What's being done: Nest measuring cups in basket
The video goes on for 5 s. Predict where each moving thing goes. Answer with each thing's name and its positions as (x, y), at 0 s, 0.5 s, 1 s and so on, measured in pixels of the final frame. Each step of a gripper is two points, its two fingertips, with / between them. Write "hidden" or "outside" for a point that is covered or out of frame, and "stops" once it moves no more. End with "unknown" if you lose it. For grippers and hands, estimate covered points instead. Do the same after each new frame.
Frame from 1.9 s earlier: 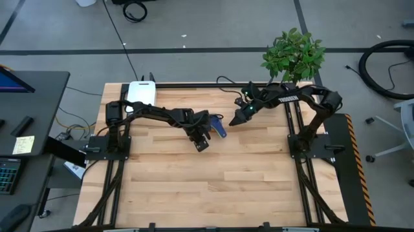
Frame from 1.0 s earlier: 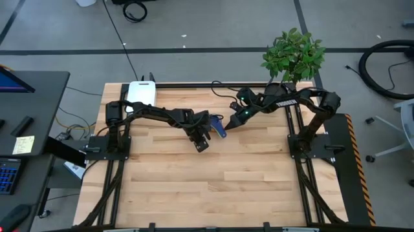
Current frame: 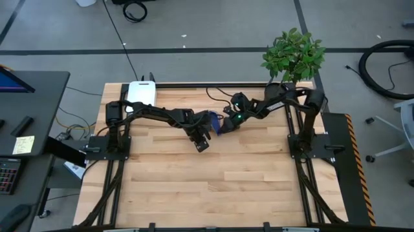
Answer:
robot's left gripper: (204, 145)/(205, 146) (205, 145)/(205, 146) (205, 145)/(205, 146) (208, 143)/(209, 144) (214, 141)/(214, 141) (214, 141)/(214, 142) (211, 141)/(211, 141) (215, 139)/(215, 139) (218, 137)/(218, 137) (219, 137)/(219, 137) (207, 140)/(207, 140)
robot's right gripper: (217, 133)/(220, 133) (214, 129)/(216, 129) (211, 132)/(213, 131) (210, 132)/(212, 130) stops

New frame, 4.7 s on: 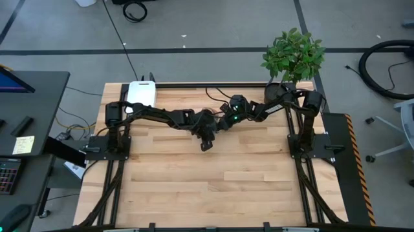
blue measuring cup: hidden hidden (198, 110) (189, 99) (184, 86) (160, 87) (154, 88) stops
green measuring cup: hidden hidden (199, 110) (190, 99) (184, 86) (161, 88) (154, 89) stops
purple measuring cup: hidden hidden (199, 110) (191, 99) (185, 86) (161, 88) (155, 89) stops
orange measuring cup: hidden hidden (200, 110) (191, 99) (185, 86) (162, 88) (156, 89) stops
robot's left gripper: (215, 139)/(215, 140) (203, 136)/(203, 136) (190, 120)/(190, 120) (176, 114)/(176, 114) (163, 106)/(163, 106) (152, 100)/(152, 100) (145, 101)/(145, 101) (146, 102)/(146, 102) (145, 100)/(149, 103) (143, 99)/(150, 101) (152, 101)/(157, 99)
robot's right gripper: (211, 128)/(212, 127) (213, 129)/(213, 128) (207, 125)/(207, 124) (194, 110)/(194, 109) (188, 97)/(188, 96) (166, 98)/(166, 97) (157, 99)/(157, 99) (158, 96)/(158, 96) stops

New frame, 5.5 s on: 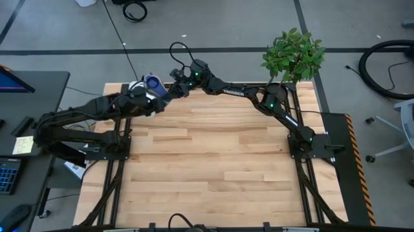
robot's left gripper: (161, 105)/(166, 104) (164, 109)/(169, 109) (166, 115)/(170, 116) (167, 116)/(170, 117) (167, 116)/(171, 117) (161, 104)/(167, 105) (159, 98)/(166, 97) (159, 91)/(166, 90) (157, 88)/(164, 85) (162, 89)/(169, 86) (163, 90)/(170, 88)

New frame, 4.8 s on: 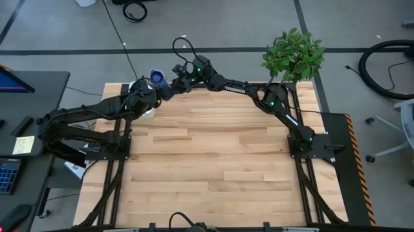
blue measuring cup: (160, 82) (164, 84) (168, 84) (169, 82) (171, 82) (170, 82) (171, 81) (174, 80) stops
green measuring cup: (160, 84) (164, 84) (167, 85) (167, 83) (168, 83) (168, 82) (168, 81) stops
purple measuring cup: (160, 84) (163, 85) (166, 85) (166, 84) (166, 84) (166, 83) (166, 82) stops
robot's left gripper: (162, 89)/(169, 87) (166, 92)/(173, 91) (167, 91)/(174, 91) (170, 90)/(175, 90) (171, 89)/(174, 89) (170, 89)/(174, 89) (170, 88)/(174, 89) (172, 87)/(175, 88) stops

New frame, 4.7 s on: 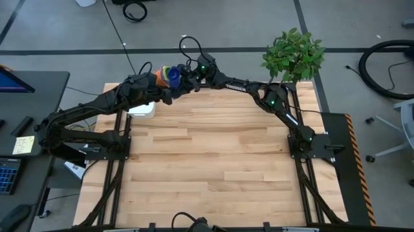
blue measuring cup: (174, 79) (174, 78) (175, 78) (172, 81) (171, 85) (173, 96) (177, 113) (182, 125) (186, 135) stops
green measuring cup: (169, 79) (170, 78) (171, 77) (168, 80) (168, 84) (171, 96) (177, 113) (181, 125) (185, 134) stops
purple measuring cup: (167, 80) (167, 79) (168, 78) (166, 81) (166, 85) (170, 96) (176, 113) (181, 125) (185, 135) stops
orange measuring cup: (164, 81) (164, 80) (165, 80) (163, 83) (163, 87) hidden hidden hidden (186, 138) stops
robot's left gripper: (175, 88)/(176, 88) (174, 86)/(178, 88) (178, 84)/(181, 85) (170, 85)/(174, 87) (163, 92)/(167, 94) (149, 95)/(152, 97) (139, 95)/(141, 98) stops
robot's right gripper: (171, 97)/(169, 97) (171, 97)/(170, 97) (172, 97)/(171, 97) (169, 99)/(168, 98) (170, 102)/(169, 102) (173, 105)/(172, 106) (178, 129)/(178, 128) (185, 139)/(185, 138) (193, 149)/(193, 148) stops

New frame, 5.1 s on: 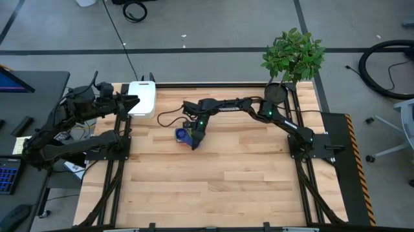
blue measuring cup: (184, 137) (186, 136) (187, 136) (189, 140) (188, 141) (188, 144) (188, 148) (188, 146) (188, 141) (191, 137) (192, 135)
green measuring cup: (186, 135) (190, 134) (193, 132) (194, 134) (194, 136) (195, 139) (196, 143) (195, 141) (195, 137) (198, 135) (200, 134)
purple measuring cup: (186, 137) (189, 135) (192, 133) (193, 135) (194, 136) (194, 140) (195, 144) (195, 142) (195, 137) (198, 136) (199, 135)
orange measuring cup: (186, 138) (189, 136) (192, 135) (193, 136) (194, 137) (194, 140) (195, 144) (195, 142) (195, 139) (198, 136) (199, 135)
robot's right gripper: (192, 150)/(193, 149) (195, 142)/(196, 142) (197, 140)/(197, 139) (199, 140)/(200, 139) (199, 140)/(199, 139) (201, 145)/(201, 145) (201, 149)/(201, 149) (200, 144)/(201, 145) (200, 141)/(201, 142) (203, 142)/(205, 142) (204, 141)/(205, 141)

